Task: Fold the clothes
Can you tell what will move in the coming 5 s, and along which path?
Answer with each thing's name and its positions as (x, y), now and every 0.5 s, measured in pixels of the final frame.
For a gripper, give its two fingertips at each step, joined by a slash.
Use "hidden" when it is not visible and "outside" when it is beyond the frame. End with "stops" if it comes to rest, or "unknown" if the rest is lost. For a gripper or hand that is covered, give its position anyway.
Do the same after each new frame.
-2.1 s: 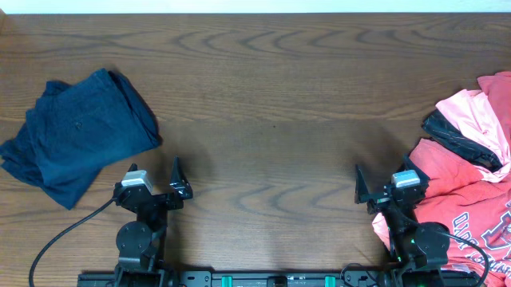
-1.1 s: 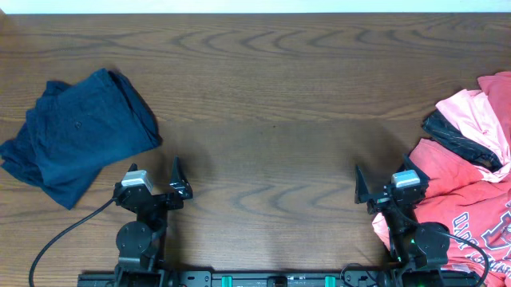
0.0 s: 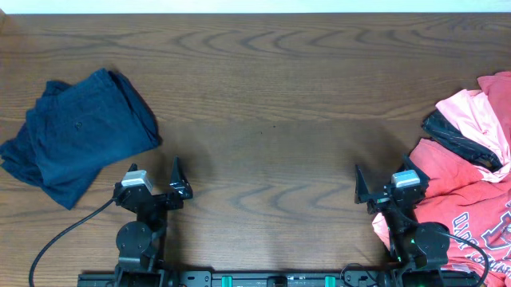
red soccer T-shirt: (467, 199) (467, 199) (467, 199) (467, 199) (467, 199) (467, 199) (465, 195) (460, 181) (452, 171) (448, 169) (447, 169)
light pink shirt: (463, 155) (463, 155) (463, 155) (463, 155) (463, 155) (463, 155) (459, 157) (450, 156) (434, 130) (425, 120) (422, 121)
black garment with logo patches: (447, 175) (447, 175) (447, 175) (447, 175) (447, 175) (447, 175) (444, 177) (436, 178) (416, 148) (405, 135) (400, 134)
robot's left gripper: (137, 165)/(177, 159) (137, 165)/(177, 159) (137, 168)/(177, 159) (142, 162)/(184, 153) stops
robot's right gripper: (357, 165)/(401, 155) (357, 165)/(400, 156) (367, 158)/(411, 155) (373, 141)/(416, 141) (424, 140)/(445, 149) (423, 156)/(436, 162) (439, 149)/(439, 149) (449, 110)/(449, 110) (466, 85)/(466, 85) (456, 99)/(458, 99) (448, 100)/(466, 105)

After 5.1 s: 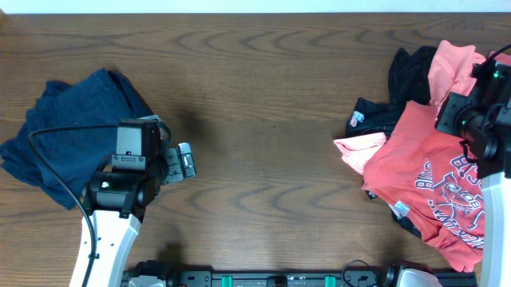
red soccer T-shirt: (447, 169) (447, 169) (454, 157) (428, 137) (371, 137) (359, 143) (359, 143) (354, 141) (263, 113) (253, 113) (248, 115)
light pink shirt: (422, 121) (422, 121) (421, 126) (432, 122) (452, 106) (455, 112) (443, 120) (436, 120) (372, 128) (366, 129) (366, 129)
black garment with logo patches: (399, 134) (399, 134) (399, 134) (407, 141) (420, 153) (422, 158) (422, 158) (416, 156) (341, 135) (326, 136) (322, 138)
robot's left gripper: (147, 163)/(187, 155) (147, 163)/(187, 155) (147, 163)/(187, 155) (147, 163)/(187, 155) (147, 160)/(187, 150) (180, 159)/(214, 148) (231, 171)/(262, 166) (240, 147)/(240, 147) (123, 65)/(124, 65) (157, 131)/(189, 113) (216, 172)/(244, 168)
robot's right gripper: (444, 105)/(466, 111) (410, 148)/(417, 150) (460, 94)/(460, 94) (333, 56)/(333, 56) (250, 94)/(256, 89) (344, 82)/(371, 78) (394, 97)/(427, 101) (402, 101)/(434, 106) (406, 103)/(438, 108) (402, 108)/(437, 114) (395, 119)/(429, 124)

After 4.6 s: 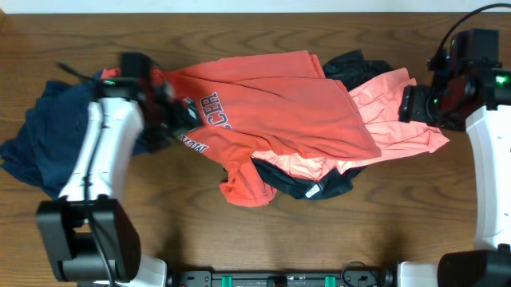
red soccer T-shirt: (252, 113) (248, 116) (243, 115) (232, 115) (230, 116) (235, 119) (237, 125) (236, 128) stops
light pink shirt: (366, 129) (366, 129) (366, 129) (361, 131) (348, 131) (383, 136) (425, 145) (442, 154) (452, 163) (463, 172) (469, 180)
black garment with logo patches: (326, 136) (321, 138) (313, 143) (313, 143) (311, 145) (350, 143) (402, 152) (427, 158) (439, 155) (452, 153) (457, 150)
robot's left gripper: (174, 143)/(207, 127) (227, 177)/(242, 175) (193, 165)/(194, 165) (160, 162)/(161, 161) stops
robot's right gripper: (400, 111)/(435, 117) (395, 119)/(429, 125) (385, 121)/(411, 126) (366, 123)/(394, 132) (364, 112)/(380, 118) (404, 126)/(404, 126) outside (392, 111)/(408, 116) (347, 125)/(363, 127) (402, 180)/(415, 184) (466, 186)/(475, 195)

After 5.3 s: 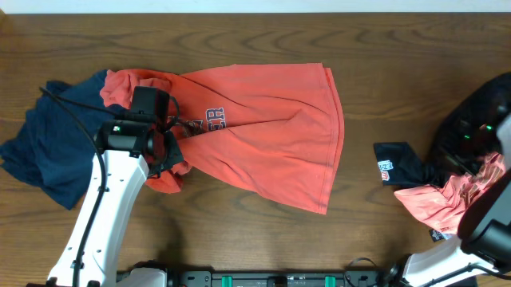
light pink shirt: (471, 183) (473, 178) (474, 174) (474, 174) (477, 180) (476, 185) (476, 185) (476, 185) (480, 185) (485, 185) (489, 185)
black garment with logo patches: (457, 148) (458, 148) (458, 148) (457, 148) (455, 148) (454, 151) (451, 154) (458, 153) (460, 156) (462, 159) (463, 161)
robot's right gripper: (425, 160)/(434, 167) (337, 181)/(358, 188) (323, 167)/(339, 171) (373, 146)/(390, 152) (440, 198)/(455, 208) (438, 173)/(449, 185) (389, 142)/(402, 147) (400, 172)/(413, 178) (452, 179)/(464, 192) (358, 169)/(376, 175) (312, 209)/(330, 213)

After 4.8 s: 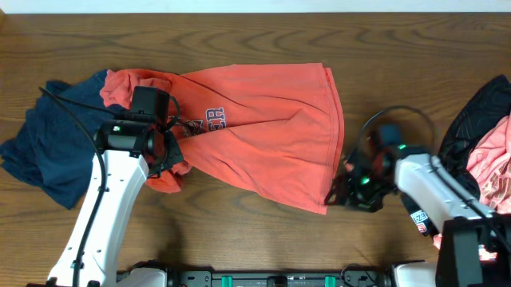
red soccer T-shirt: (236, 131) (236, 131) (235, 123) (250, 122) (259, 125) (264, 128) (272, 127) (282, 124) (291, 121) (318, 132) (325, 99)
robot's left gripper: (158, 161)/(160, 160) (158, 161)/(160, 160) (159, 161)/(160, 160) (188, 177)/(204, 172) (203, 190)/(233, 186) (199, 183)/(229, 182) (218, 204)/(219, 204) (195, 140)/(196, 140) (137, 87)/(138, 87) (151, 64)/(152, 64) outside
robot's right gripper: (324, 204)/(342, 208) (306, 209)/(324, 213) (324, 197)/(324, 197) (405, 142)/(405, 142) (423, 149)/(423, 149) (423, 150)/(423, 150) (423, 153)/(423, 153) (437, 144)/(437, 144) (501, 94)/(501, 94) (508, 74)/(508, 74) outside

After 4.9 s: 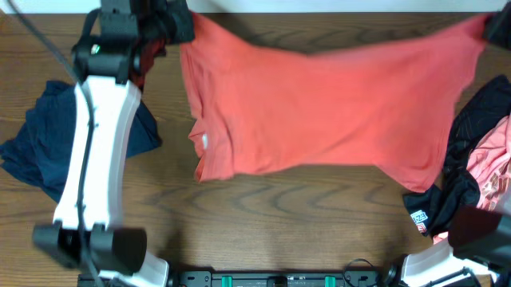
red soccer T-shirt: (327, 105) (317, 73) (312, 78) (309, 117) (305, 131) (308, 113) (325, 44) (320, 52) (309, 82) (303, 111) (302, 125)
robot's left gripper: (181, 8)/(182, 8) outside (194, 104)/(195, 103) (195, 203)/(196, 202) (182, 199)/(183, 198) (187, 124)/(188, 124) outside outside (181, 84)/(182, 83) (178, 186)/(179, 185) (174, 184)/(175, 184)
robot's right gripper: (493, 9)/(493, 9) outside (465, 102)/(465, 102) (449, 171)/(449, 171) (459, 174)/(459, 174) (450, 125)/(450, 125) outside outside (462, 107)/(462, 107) (459, 171)/(459, 171) (462, 177)/(462, 177)

